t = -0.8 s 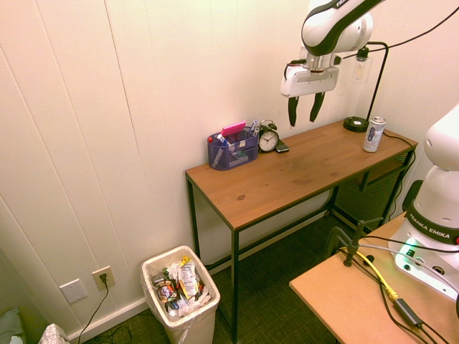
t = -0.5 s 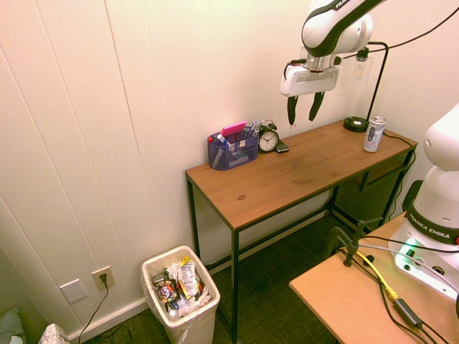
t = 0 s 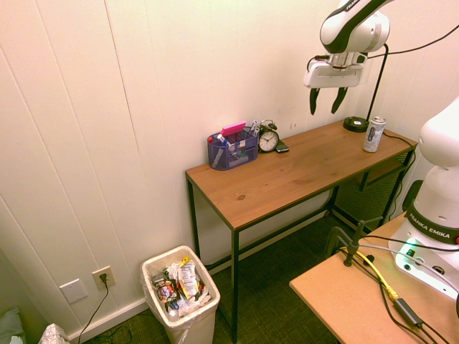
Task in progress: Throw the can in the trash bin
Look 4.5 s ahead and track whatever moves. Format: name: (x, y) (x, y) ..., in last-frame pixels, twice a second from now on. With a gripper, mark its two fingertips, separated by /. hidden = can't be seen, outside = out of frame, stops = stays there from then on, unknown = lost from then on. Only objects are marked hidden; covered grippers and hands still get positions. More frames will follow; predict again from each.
silver drink can: (374, 135) (374, 135) (374, 135) (375, 135) (377, 135) (377, 135) (373, 134) (350, 127) (297, 152) (236, 186)
robot gripper: (313, 115)/(333, 113) (342, 110)/(361, 111) (357, 115)/(376, 115) (369, 121)/(388, 120) (372, 125)/(390, 125) (372, 128)/(388, 126) (370, 127)/(384, 124) (349, 121)/(362, 116) (295, 148)/(309, 137) (232, 183)/(247, 170)

